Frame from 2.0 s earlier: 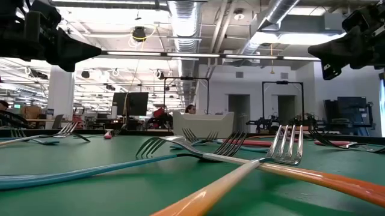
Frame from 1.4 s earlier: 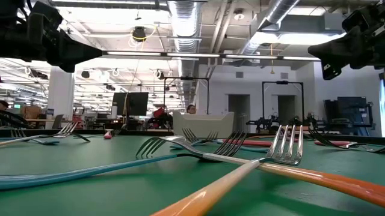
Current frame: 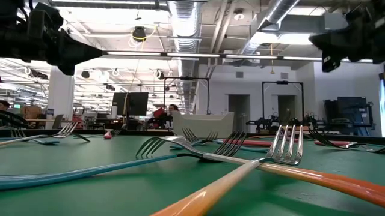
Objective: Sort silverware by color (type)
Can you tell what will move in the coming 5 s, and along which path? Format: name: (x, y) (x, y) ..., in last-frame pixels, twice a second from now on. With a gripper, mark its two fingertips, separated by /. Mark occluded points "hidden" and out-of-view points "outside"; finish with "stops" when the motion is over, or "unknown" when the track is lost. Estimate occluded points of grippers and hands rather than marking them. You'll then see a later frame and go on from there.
robot's left gripper: (101, 53)/(101, 53) (102, 53)/(102, 53) (103, 52)/(103, 51) (109, 48)/(107, 44) (112, 54)/(114, 53) (111, 51)/(115, 50) (115, 44)/(116, 41) (116, 66)/(118, 63) (115, 70)/(117, 67) stops
robot's right gripper: (310, 38)/(309, 40) (301, 41)/(300, 43) (289, 67)/(289, 68) (281, 77)/(282, 79) (287, 93)/(292, 93) (271, 119)/(275, 119) (269, 128)/(273, 127) (271, 135)/(274, 133) (270, 131)/(272, 129) (272, 132)/(273, 129) (273, 137)/(274, 135)

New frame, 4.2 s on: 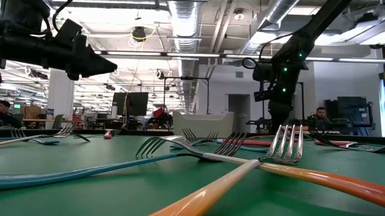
orange-handled fork: (280, 137) (280, 137) (280, 137) (280, 137) (280, 137) (280, 137) (281, 135) (287, 103) (325, 80) (369, 79) hidden
robot's left gripper: (115, 70)/(117, 68) (114, 69)/(116, 68) (112, 75)/(115, 75) (112, 76)/(115, 76) (112, 76)/(115, 75) (113, 78)/(115, 77) (113, 78)/(115, 76) (113, 77)/(115, 75) (113, 75)/(116, 73) (116, 67)/(118, 64) (117, 57)/(119, 54)
robot's right gripper: (272, 132)/(273, 131) (275, 138)/(276, 136) (273, 136)/(273, 135) (271, 136)/(273, 134) (271, 135)/(272, 135) (275, 136)/(277, 135) (277, 134)/(277, 133) (277, 100)/(278, 100) (317, 80)/(317, 80) outside outside

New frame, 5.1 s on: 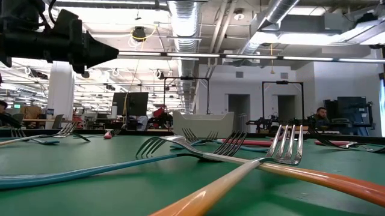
robot's left gripper: (117, 56)/(119, 53) (117, 56)/(119, 52) (116, 61)/(118, 58) (115, 62)/(118, 58) (115, 71)/(117, 68) (110, 88)/(112, 87) (107, 95)/(110, 93) (106, 102)/(108, 100) (112, 83)/(110, 79) (112, 60)/(107, 55) (110, 56)/(103, 50)
robot's right gripper: outside outside outside (305, 105)/(308, 106) (254, 104)/(264, 104) (267, 111)/(275, 110) (243, 113)/(249, 114) (247, 123)/(250, 125) (266, 105)/(272, 108) (305, 116)/(310, 113) (293, 135)/(299, 137)

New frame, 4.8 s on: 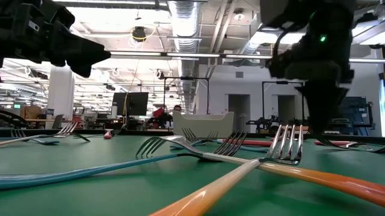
blue-handled fork: (348, 145) (335, 146) (333, 146) (332, 146) (327, 145) (322, 144) (286, 132) (250, 121) (215, 109) hidden hidden
red-handled fork: (351, 145) (351, 145) (351, 145) (353, 145) (359, 145) (366, 145) (360, 145) (355, 144) (350, 143) stops
robot's left gripper: (109, 55)/(104, 50) (110, 85)/(105, 82) (112, 93)/(108, 91) (112, 93)/(109, 91) (111, 99)/(108, 97) (111, 99)/(109, 97) (111, 99)/(110, 97) (109, 104)/(109, 103) (109, 104)/(110, 102) (106, 108)/(108, 105) (111, 95)/(111, 89)
robot's right gripper: (316, 136)/(321, 133) (292, 132)/(300, 137) (315, 134)/(322, 136) (320, 143)/(314, 139) (346, 156)/(335, 150) (309, 149)/(308, 148) (228, 109)/(228, 108) (195, 81)/(195, 80) (202, 98)/(203, 97) (201, 89)/(205, 88) (219, 99)/(223, 100)

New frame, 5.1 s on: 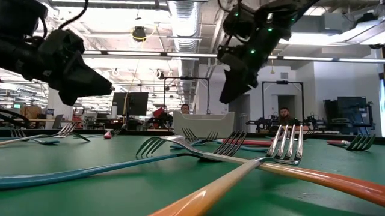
red-handled fork: (350, 143) (350, 143) (350, 143) (350, 143) (350, 143) (350, 143) (351, 144) (346, 143) (280, 101) (215, 58) (201, 54)
robot's left gripper: (111, 91)/(111, 85) (123, 57)/(121, 50) (138, 62)/(139, 60) (132, 29)/(136, 28) (139, 48)/(144, 50) (150, 57)/(154, 57) (148, 39)/(151, 35) (153, 43)/(154, 38) (163, 61)/(163, 55) (183, 43)/(182, 31) (198, 34)/(198, 23)
robot's right gripper: (220, 100)/(224, 102) (212, 82)/(216, 88) (239, 88)/(243, 90) (259, 89)/(263, 89) (290, 97)/(303, 97) (311, 126)/(332, 127) (338, 153)/(354, 151) (336, 152)/(340, 151) (248, 101)/(250, 102) (209, 45)/(210, 46) (201, 46)/(202, 47)

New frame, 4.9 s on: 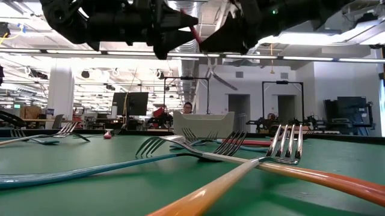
red-handled fork: (206, 53) (184, 54) (163, 55) (94, 34) hidden hidden hidden hidden hidden hidden hidden
robot's left gripper: (198, 35)/(198, 23) (198, 29)/(198, 24) (190, 39)/(190, 36) (106, 22)/(106, 15) outside outside outside (73, 29)/(70, 20) (101, 72)/(100, 67) (132, 71)/(133, 67) (132, 75)/(133, 71)
robot's right gripper: (200, 47)/(201, 48) (200, 42)/(201, 43) (199, 39)/(205, 46) (205, 54)/(212, 59) (205, 54)/(212, 60) (205, 54)/(212, 59) (205, 54)/(212, 59) (203, 49)/(207, 58) (231, 94)/(236, 100) (266, 112)/(269, 116) (290, 145)/(290, 158)

